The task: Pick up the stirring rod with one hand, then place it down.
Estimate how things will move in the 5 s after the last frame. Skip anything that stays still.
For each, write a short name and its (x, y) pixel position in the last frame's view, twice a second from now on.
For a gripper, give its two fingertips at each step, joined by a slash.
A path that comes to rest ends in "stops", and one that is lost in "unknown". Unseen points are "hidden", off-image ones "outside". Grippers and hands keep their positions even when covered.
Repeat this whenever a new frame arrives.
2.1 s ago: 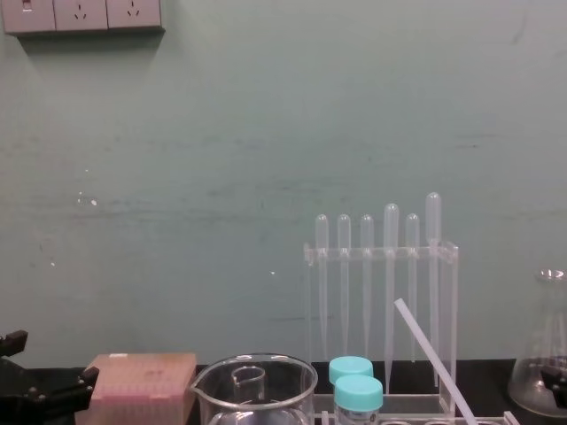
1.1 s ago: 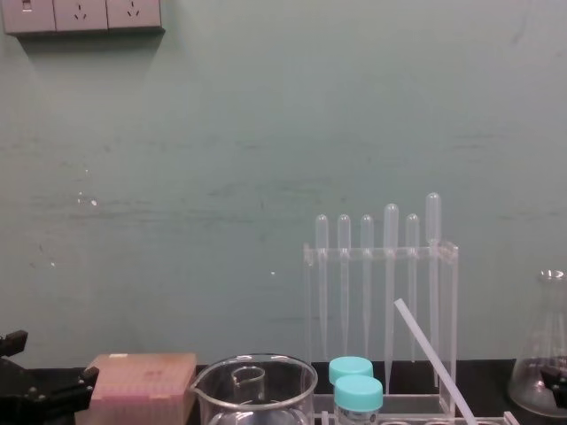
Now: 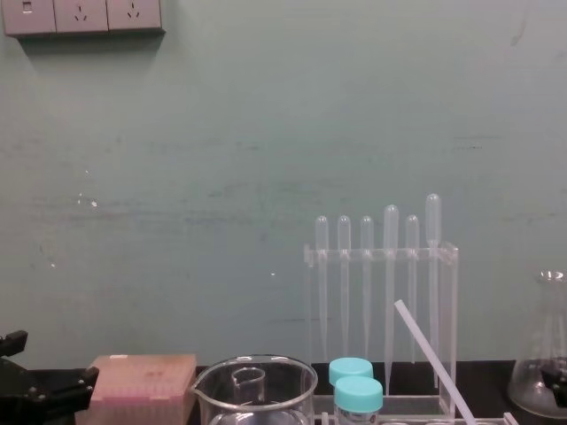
white plastic stirring rod: (459, 400) (459, 400) (459, 400) (459, 400) (459, 400) (459, 400) (460, 392) (464, 370) (470, 310) (490, 282) (501, 264)
right black gripper: (545, 375)/(565, 339) (524, 273)/(565, 241) (408, 283)/(462, 245) (385, 338)/(435, 314) (379, 357)/(420, 341) (385, 352)/(412, 342) (393, 337)/(410, 331) (402, 308)/(415, 303) (416, 237)/(427, 233) (447, 205)/(459, 201) (465, 184)/(477, 180)

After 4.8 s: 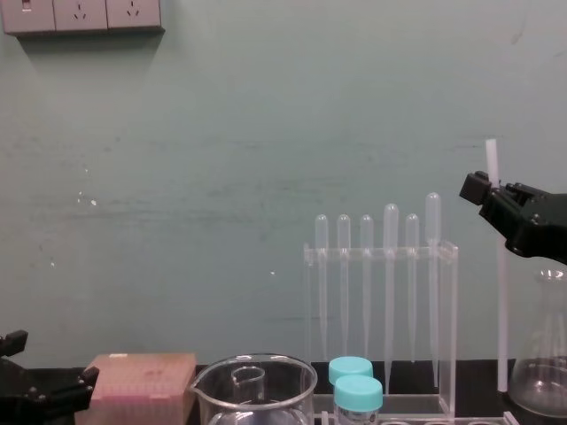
white plastic stirring rod: (501, 266) (500, 262) (499, 260) (499, 259) (499, 259) (499, 259) (499, 259) (499, 259) (499, 259) (497, 270) (495, 282)
right black gripper: (466, 186)/(478, 182) (465, 182)/(476, 177) (464, 179)/(476, 175) (463, 178)/(476, 174) (463, 178)/(476, 174) (463, 178)/(476, 174) (463, 178)/(476, 174) (463, 178)/(476, 174) (463, 178)/(476, 174) (458, 189)/(470, 185) (453, 200)/(465, 196)

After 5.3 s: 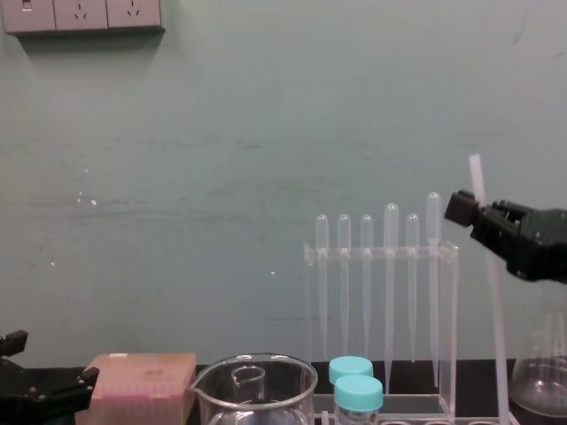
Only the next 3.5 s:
white plastic stirring rod: (494, 289) (484, 329) (474, 368) (468, 384) (462, 394) (459, 400) stops
right black gripper: (450, 206)/(462, 202) (436, 252)/(446, 247) (422, 298)/(431, 292) (413, 316)/(424, 307) (403, 319)/(426, 301) (431, 304)/(466, 279) (484, 274)/(529, 249) (516, 257)/(565, 230)

